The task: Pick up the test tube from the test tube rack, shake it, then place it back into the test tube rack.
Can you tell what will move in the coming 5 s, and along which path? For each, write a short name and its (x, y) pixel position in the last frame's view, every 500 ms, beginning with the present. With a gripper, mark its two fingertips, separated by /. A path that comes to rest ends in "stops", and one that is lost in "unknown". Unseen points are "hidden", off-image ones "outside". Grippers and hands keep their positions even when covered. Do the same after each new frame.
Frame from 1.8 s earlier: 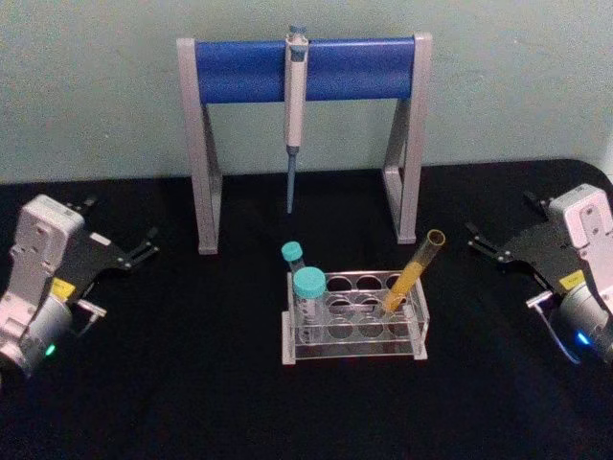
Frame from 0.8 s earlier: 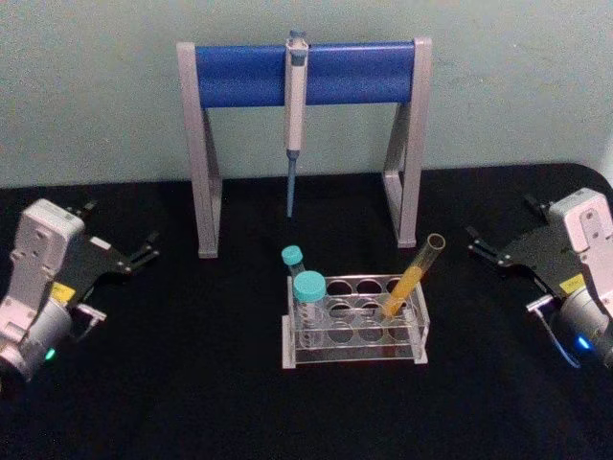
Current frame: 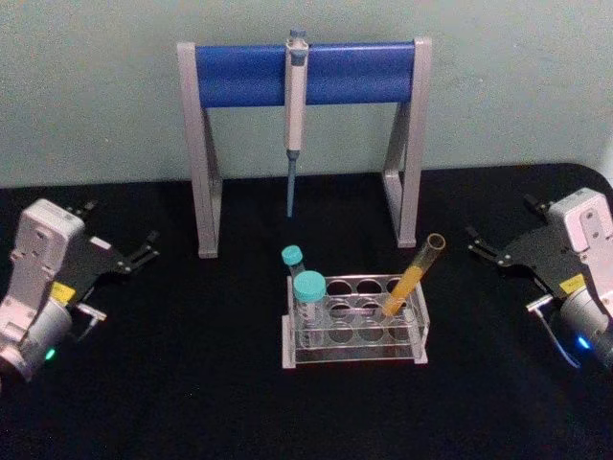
robot's right gripper: (477, 234)/(530, 203) (477, 239)/(530, 209) (480, 269)/(530, 239) (468, 299)/(517, 263) (437, 310)/(484, 270) (404, 297)/(449, 256) (392, 282)/(437, 245) (388, 276)/(433, 240) (386, 276)/(431, 240) (395, 268)/(422, 246) (405, 262)/(416, 254)

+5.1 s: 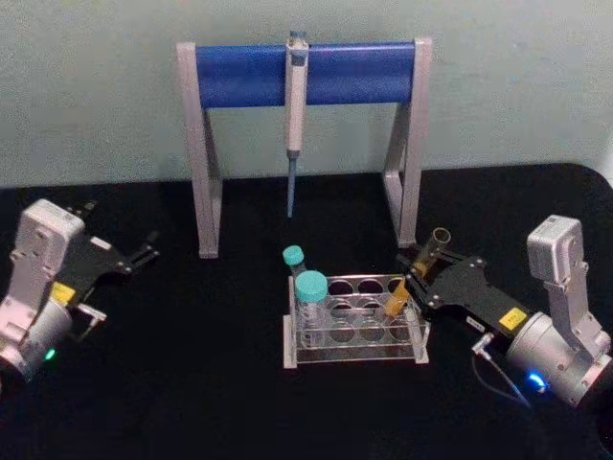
glass test tube with orange liquid: (418, 271) (417, 263) (420, 240) (429, 223) (429, 219) (429, 222) (428, 213) (427, 204) (425, 195) (398, 210) (371, 225)
robot's right gripper: (405, 262)/(416, 253) (403, 253)/(414, 244) (405, 235)/(416, 225) (414, 219)/(425, 209) (414, 215)/(425, 205) (414, 218)/(425, 207) (380, 231)/(391, 220) (357, 209)/(368, 199) (411, 187)/(422, 178) (396, 227)/(407, 216) (355, 216)/(366, 205)

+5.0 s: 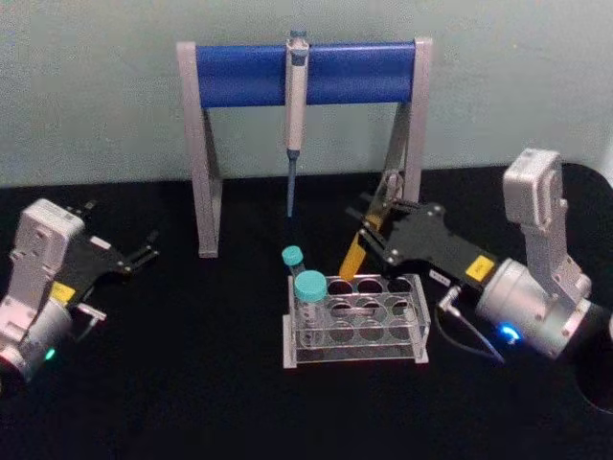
glass test tube with orange liquid: (371, 225) (419, 195) (424, 229) (382, 228) (400, 194) (410, 204) (410, 203) (391, 217) (386, 229) (385, 238) (383, 245)
robot's right gripper: (355, 216)/(366, 205) (405, 184)/(416, 175) (409, 223)/(421, 213) (356, 224)/(367, 213) (386, 188)/(397, 178) (395, 199)/(407, 190) (395, 198)/(407, 189) (377, 210)/(388, 201) (371, 223)/(382, 213) (370, 230)/(380, 220) (369, 235)/(379, 226)

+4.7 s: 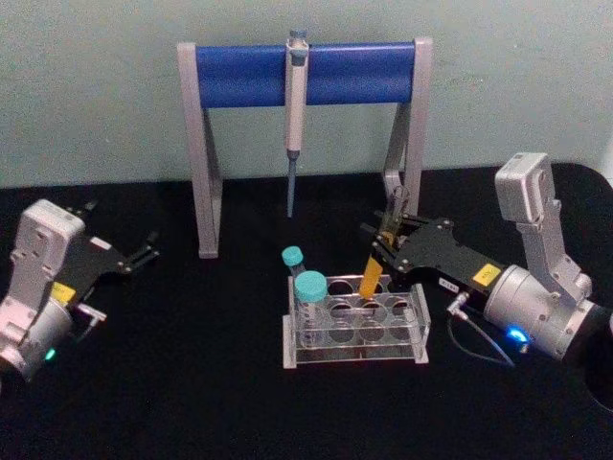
glass test tube with orange liquid: (384, 241) (382, 248) (379, 254) (377, 258) (375, 258) (376, 259) (376, 261) (379, 266) (379, 270) (379, 273) (380, 276)
robot's right gripper: (369, 231)/(380, 222) (368, 239)/(378, 229) (369, 245)/(379, 236) (363, 251)/(372, 242) (361, 254)/(370, 245) (361, 256)/(370, 247) (362, 257)/(372, 248) (357, 260)/(374, 244) (347, 269)/(384, 236) (347, 274)/(388, 236) (363, 288)/(404, 248)

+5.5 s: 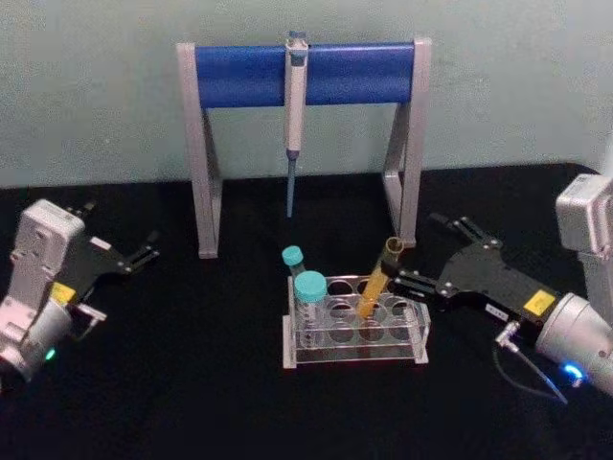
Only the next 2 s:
robot's right gripper: (391, 266)/(437, 224) (412, 223)/(464, 188) (436, 207)/(492, 185) (447, 222)/(503, 203) (449, 231)/(504, 212)

